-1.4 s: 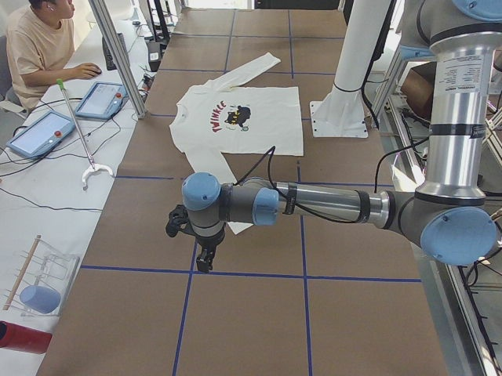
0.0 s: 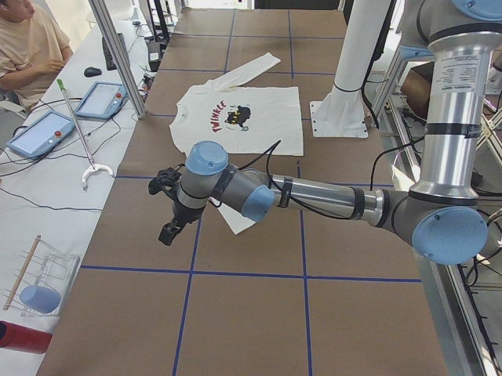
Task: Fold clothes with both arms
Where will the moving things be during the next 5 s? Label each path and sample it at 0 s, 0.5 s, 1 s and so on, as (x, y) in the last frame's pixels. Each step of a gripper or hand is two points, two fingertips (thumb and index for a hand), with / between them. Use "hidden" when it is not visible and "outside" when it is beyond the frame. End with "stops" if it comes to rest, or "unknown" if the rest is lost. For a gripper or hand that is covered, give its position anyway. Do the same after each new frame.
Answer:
human hand on the left: (56, 63)/(64, 65) (53, 63)/(60, 65) (49, 63)/(55, 66) (45, 63)/(51, 66) (45, 62)/(52, 65) (46, 60)/(52, 64) (46, 61)/(52, 65) (50, 62)/(56, 66) (71, 65)/(77, 68) (91, 67)/(98, 70) (92, 67)/(99, 70)
robot's right gripper: (240, 2)/outside (245, 9)/(242, 4) (258, 34)/(258, 29) (264, 49)/(265, 45) (266, 52)/(266, 48) (267, 53)/(267, 50) (269, 55)/(268, 51) (268, 56)/(268, 54) (267, 55)/(267, 55) (265, 52)/(265, 52) (254, 49)/(254, 49)

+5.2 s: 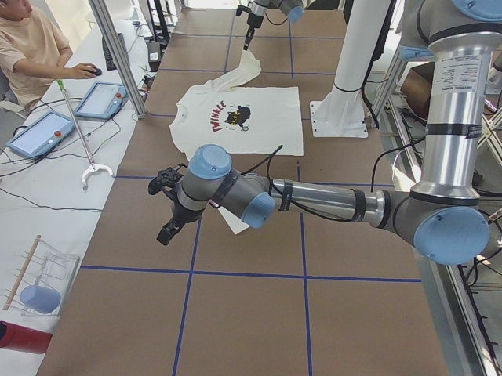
human hand on the left: (92, 67)/(99, 70) (93, 67)/(100, 70) (94, 67)/(101, 70) (94, 67)/(101, 71) (94, 67)/(101, 71) (94, 67)/(101, 71) (94, 67)/(101, 71) (88, 66)/(95, 70) (59, 60)/(65, 65) (51, 61)/(57, 66) (49, 64)/(55, 68)
robot's left gripper: (165, 242)/(185, 222) (166, 242)/(186, 222) (167, 243)/(187, 223) (168, 245)/(187, 224) (168, 243)/(188, 222) (159, 224)/(180, 205) (187, 196)/(205, 178) (226, 199)/(239, 180) (245, 211)/(256, 193) (252, 224)/(261, 209) (255, 225)/(263, 212)
robot's right gripper: (245, 50)/(245, 50) (223, 50)/(223, 49) (206, 74)/(206, 74) (207, 115)/(207, 115) (207, 127)/(210, 122) (199, 119)/(205, 107) (202, 92)/(205, 81) (217, 57)/(216, 48) (235, 33)/(230, 25) (244, 19)/(239, 12) (245, 18)/(240, 11)

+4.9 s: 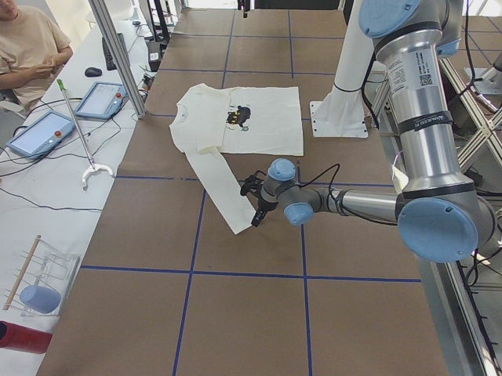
white long-sleeve printed shirt: (233, 135) (233, 135) (233, 135) (233, 134) (233, 132) (232, 131) (233, 126) (234, 122) stops
robot's left gripper: (255, 225)/(263, 212) (255, 225)/(262, 214) (255, 223)/(260, 216) (247, 220)/(251, 216) (245, 217)/(245, 217) (224, 194)/(225, 193) (196, 150)/(197, 150) (190, 99)/(190, 99) (201, 82)/(201, 81) (219, 93)/(219, 92) (225, 85)/(226, 83)
robot's right gripper: (245, 18)/(240, 11) (245, 17)/(240, 10) (245, 17)/(239, 10) (245, 17)/(239, 10) (245, 17)/(240, 10) (247, 18)/(242, 10) (250, 16)/(246, 9) (250, 13)/(247, 5) stops

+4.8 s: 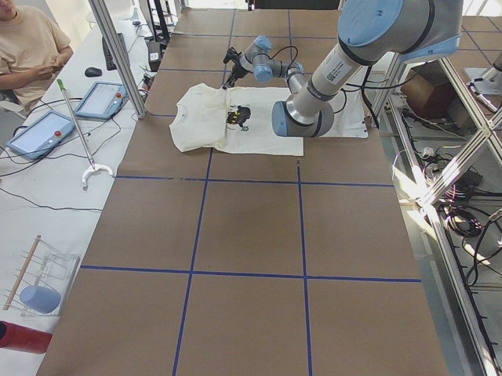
robot's left gripper: (223, 89)/(224, 89) (224, 83)/(227, 76) (206, 99)/(214, 87) (180, 125)/(194, 115) (168, 139)/(185, 129) stops
robot's right gripper: (250, 11)/(247, 3) (247, 11)/(245, 3) (236, 17)/(232, 10) (231, 45)/(227, 36) (224, 76)/(222, 65) (216, 102)/(215, 92) (220, 108)/(219, 101) (221, 108)/(220, 102) (218, 100)/(218, 100) (212, 87)/(212, 86) (209, 83)/(209, 83)

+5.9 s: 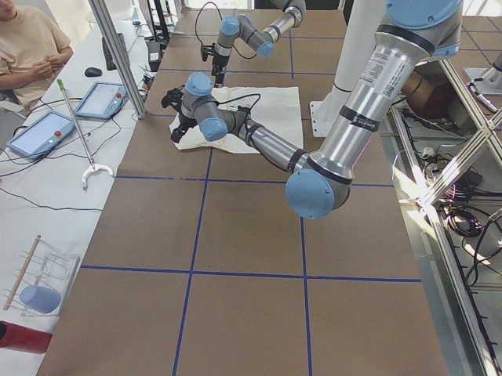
robot's left gripper: (177, 141)/(191, 128) (212, 144)/(221, 128) (252, 144)/(255, 127) (284, 152)/(283, 141) (297, 158)/(295, 149) stops
robot's right gripper: (216, 87)/(213, 76) (245, 84)/(246, 76) (277, 81)/(279, 76) (286, 81)/(289, 75) stops

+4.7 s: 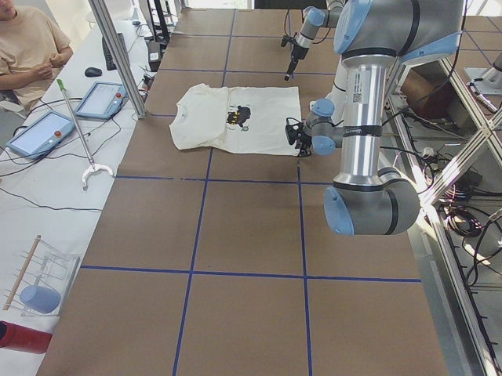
human hand on the left: (48, 64)/(53, 68) (48, 65)/(54, 69) (48, 66)/(54, 70) (48, 72)/(54, 75) (47, 79)/(53, 81) outside outside outside outside outside outside
human hand on the right: (52, 58)/(50, 64) (51, 58)/(48, 64) (50, 58)/(46, 64) (50, 63)/(46, 68) (52, 70)/(48, 74) outside outside outside outside outside outside
robot's left gripper: (298, 157)/(296, 149) (299, 157)/(297, 149) (300, 155)/(298, 150) (300, 152)/(300, 151) (300, 148)/(300, 148) stops
robot's right gripper: (286, 80)/(288, 75) (286, 80)/(288, 75) (286, 80)/(288, 75) (286, 81)/(288, 75) (287, 84)/(290, 79) (288, 89)/(291, 84) (291, 90)/(293, 85) (293, 90)/(295, 86) stops

